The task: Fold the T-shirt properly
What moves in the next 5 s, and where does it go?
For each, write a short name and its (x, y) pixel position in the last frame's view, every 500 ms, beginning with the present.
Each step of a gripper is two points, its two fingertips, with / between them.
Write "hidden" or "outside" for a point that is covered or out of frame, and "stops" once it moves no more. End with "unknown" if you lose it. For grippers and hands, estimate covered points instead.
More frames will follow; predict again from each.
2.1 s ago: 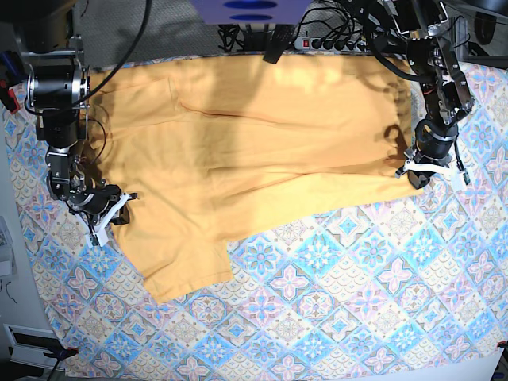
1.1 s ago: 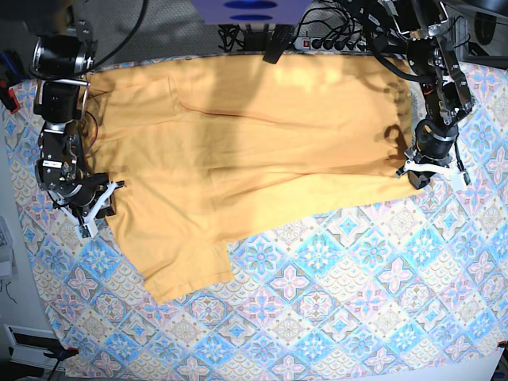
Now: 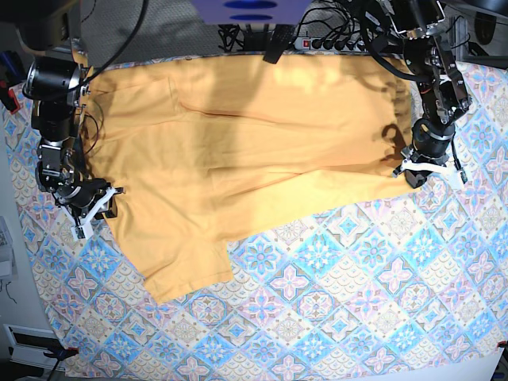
yellow T-shirt: (235, 152) (235, 152) (234, 151) (232, 148) (228, 136) (225, 127) (224, 124) (223, 124) (220, 125) stops
robot's left gripper: (411, 181)/(410, 182) (411, 181)/(411, 182) (411, 179)/(410, 179) (411, 167)/(410, 168) (420, 153)/(419, 154) (429, 127)/(429, 127) (423, 108)/(422, 109) (421, 100)/(421, 101) (422, 101)/(420, 102) (422, 104)/(420, 106) (422, 109)/(421, 110)
robot's right gripper: (117, 201)/(108, 203) (118, 202)/(116, 202) (117, 205)/(115, 205) (101, 196)/(100, 197) (99, 186)/(98, 186) (95, 174)/(94, 175) (82, 162)/(82, 162) (82, 156)/(81, 156) (76, 159)/(68, 159) (61, 192)/(50, 191) (108, 202)/(97, 204)

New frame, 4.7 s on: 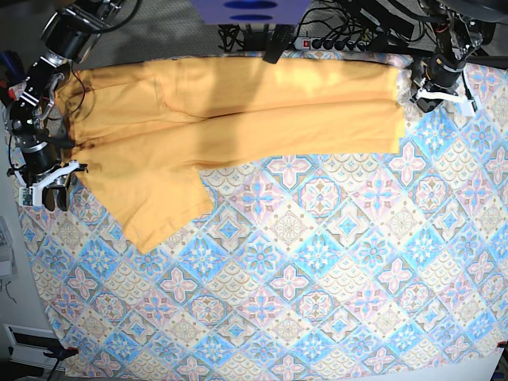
yellow T-shirt: (217, 126) (217, 126) (217, 126) (217, 126) (217, 126) (218, 124) (220, 119) (223, 114) (225, 110) stops
robot's left gripper: (422, 105)/(420, 106) (422, 113)/(421, 114) (423, 123)/(422, 124) (423, 122)/(422, 123) (423, 122)/(422, 123) (423, 120)/(422, 121) (424, 121)/(423, 123) (424, 122)/(423, 123) (424, 122)/(423, 123) (424, 121)/(423, 123) (437, 120)/(436, 122)
robot's right gripper: (66, 199)/(55, 198) (120, 205)/(110, 208) (127, 233)/(117, 235) (142, 219)/(117, 224) (145, 212)/(124, 216) (139, 210)/(138, 211) (100, 186)/(98, 186) (87, 148)/(86, 149) (91, 131)/(90, 132) (83, 129)/(72, 132) (142, 115)/(131, 120)

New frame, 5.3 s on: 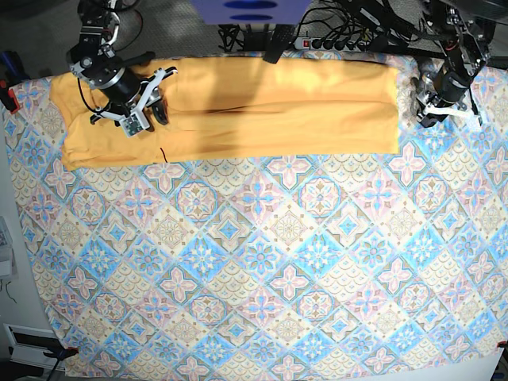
yellow T-shirt: (225, 110) (225, 110) (225, 110) (225, 110) (225, 110) (224, 109) (233, 110) (268, 115) (262, 121) (244, 121) (235, 121)
robot's left gripper: (427, 115)/(420, 121) (410, 116)/(401, 121) (415, 112)/(394, 122) (416, 116)/(393, 125) (396, 116)/(373, 124) (388, 118)/(373, 124) (378, 116)/(376, 117) (433, 136)/(431, 137) (390, 154)/(388, 154) (325, 156)/(324, 156) (306, 152)/(305, 153)

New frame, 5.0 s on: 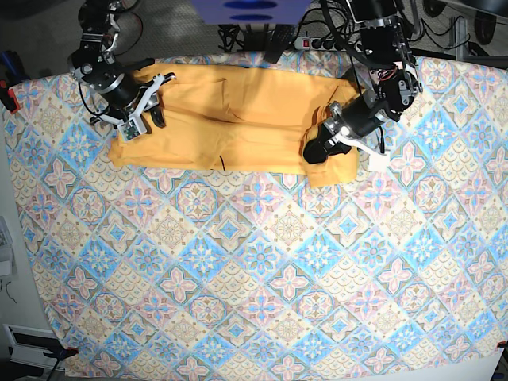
robot's left gripper: (307, 153)/(306, 154) (288, 153)/(286, 155) (278, 141)/(271, 143) (328, 145)/(323, 148) (357, 126)/(348, 127) (356, 121)/(336, 122) (335, 122)/(316, 121) (347, 119)/(330, 120) (352, 123)/(336, 125) (331, 121)/(328, 121) (346, 117)/(344, 117)
robot's right gripper: (160, 118)/(149, 123) (160, 119)/(149, 124) (161, 122)/(150, 127) (162, 121)/(151, 127) (166, 120)/(155, 126) (166, 121)/(155, 126) (164, 121)/(153, 127) (164, 121)/(153, 127) (164, 121)/(153, 126) (164, 121)/(153, 126) (126, 119)/(115, 123)

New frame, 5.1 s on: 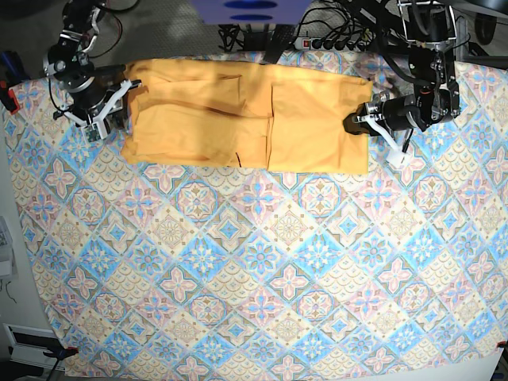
yellow T-shirt: (246, 116) (246, 116) (246, 116) (246, 116) (246, 116) (246, 116) (246, 124) (237, 145) (254, 148) (267, 145) (271, 142)
robot's left gripper: (354, 118)/(351, 118) (355, 118)/(352, 119) (354, 118)/(352, 119) (354, 119)/(352, 119) (353, 119)/(351, 119) (353, 118)/(351, 119) (345, 121)/(343, 122) (309, 131)/(307, 131) (304, 133)/(301, 133) stops
robot's right gripper: (118, 120)/(107, 123) (113, 132)/(94, 137) (132, 119)/(104, 128) (147, 112)/(117, 119) (155, 113)/(128, 116) (171, 108)/(154, 112) (170, 116)/(168, 117) (161, 165)/(159, 165) (224, 165)/(222, 167) (276, 133)/(270, 143) (283, 140)/(272, 158)

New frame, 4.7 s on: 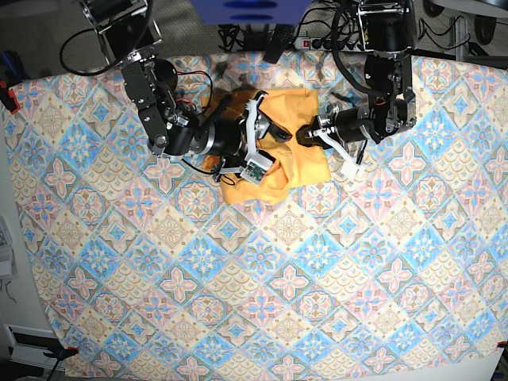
yellow T-shirt: (270, 143) (272, 142) (278, 141) (279, 139) (283, 138) (299, 138) (316, 138) stops
robot's left gripper: (303, 133)/(301, 133) (304, 133)/(301, 133) (312, 134)/(310, 134) (311, 135)/(309, 135) (315, 138)/(313, 139) (364, 135)/(362, 137) (367, 134)/(361, 138) (381, 134)/(376, 143) (365, 127)/(365, 127) (310, 97)/(310, 97) (326, 89)/(326, 89)
robot's right gripper: (280, 131)/(269, 148) (259, 157)/(245, 173) (209, 157)/(207, 158) (288, 122)/(288, 124) (259, 139)/(258, 140) (247, 136)/(246, 137) (259, 151)/(258, 152) (259, 151)/(258, 152) (264, 177)/(263, 179) (279, 210)/(278, 211) (296, 183)/(296, 185)

